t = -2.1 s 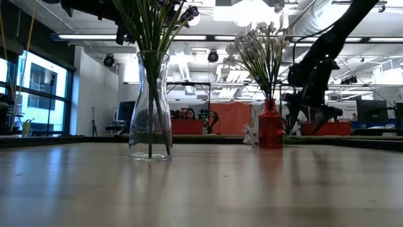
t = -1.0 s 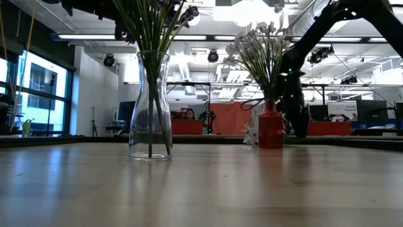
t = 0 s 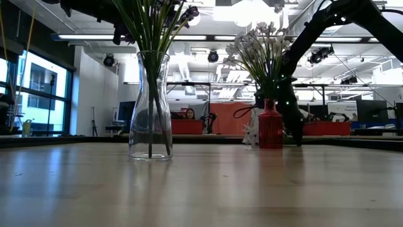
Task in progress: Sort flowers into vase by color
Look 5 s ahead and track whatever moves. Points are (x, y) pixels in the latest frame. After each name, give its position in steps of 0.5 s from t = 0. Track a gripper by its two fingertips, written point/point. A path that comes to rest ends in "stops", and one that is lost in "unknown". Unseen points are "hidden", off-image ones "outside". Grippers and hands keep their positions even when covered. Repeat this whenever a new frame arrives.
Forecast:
white flower bunch: (269, 135) (267, 95) (278, 51) (307, 13) (274, 12) (257, 19) (255, 24) (255, 28) (257, 40) (260, 46) (261, 41)
white flower bunch: (262, 66) (262, 66) (262, 66) (262, 66) (262, 66) (262, 66) (263, 66) (265, 66) (269, 66) (273, 67) (274, 67)
red glass vase: (270, 126) (270, 126) (270, 126) (270, 126) (270, 126) (270, 126) (271, 126) (273, 126) (277, 126) (280, 126) (281, 126)
robot's left gripper: (152, 32)/(156, 25) (150, 26)/(153, 19) (148, 27)/(152, 20) (146, 28)/(151, 22) (146, 28)/(151, 21) (146, 25)/(151, 20) (146, 23)/(151, 19) (146, 23)/(150, 19) (144, 24)/(149, 21) stops
robot's right gripper: (298, 147)/(298, 147) (287, 127)/(288, 127) (275, 59)/(275, 60) outside outside (247, 22)/(247, 22) (247, 30)/(247, 30) (251, 39)/(251, 39) (254, 53)/(254, 53) (257, 61)/(258, 61) (257, 52)/(264, 55)

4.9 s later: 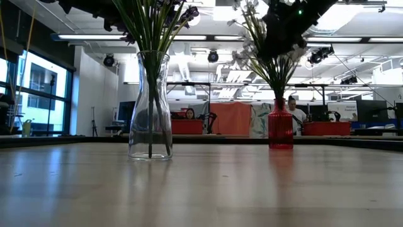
white flower bunch: (261, 42) (260, 37) (261, 41) (268, 55) (270, 59) (272, 61) (274, 62) stops
white flower bunch: (274, 67) (273, 66) (273, 66) (280, 66) (282, 67) stops
robot's left gripper: (143, 25)/(148, 22) (143, 26)/(148, 23) (143, 29)/(148, 26) (143, 23)/(148, 20) (143, 23)/(148, 20) (143, 24)/(148, 20) (142, 21)/(147, 17) (145, 13)/(149, 8) (147, 4)/outside outside (130, 8)/(130, 7)
robot's right gripper: (258, 57)/(263, 59) (255, 43)/(263, 47) (252, 38)/(257, 42) (266, 59)/(266, 59) (266, 65)/(267, 65) (267, 59)/(271, 62) (267, 26)/(274, 40) outside/(274, 17) outside outside outside

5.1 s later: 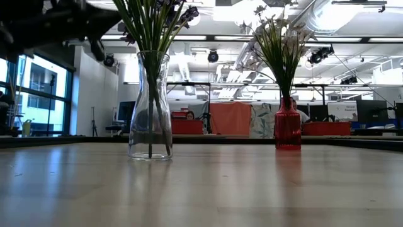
robot's left gripper: (127, 15)/(127, 15) (124, 37)/(124, 37) (126, 51)/(126, 51) (126, 53)/(126, 53) (126, 54)/(126, 54) (123, 48)/(123, 48) (117, 44)/(117, 44) (108, 52)/(108, 52) (109, 59)/(109, 59) stops
robot's right gripper: outside outside outside outside (307, 15)/(307, 15) (316, 37)/(316, 37) (315, 45)/(315, 45) (322, 87)/(322, 87) (324, 70)/(324, 70) (328, 36)/(328, 36) (328, 39)/(328, 39)

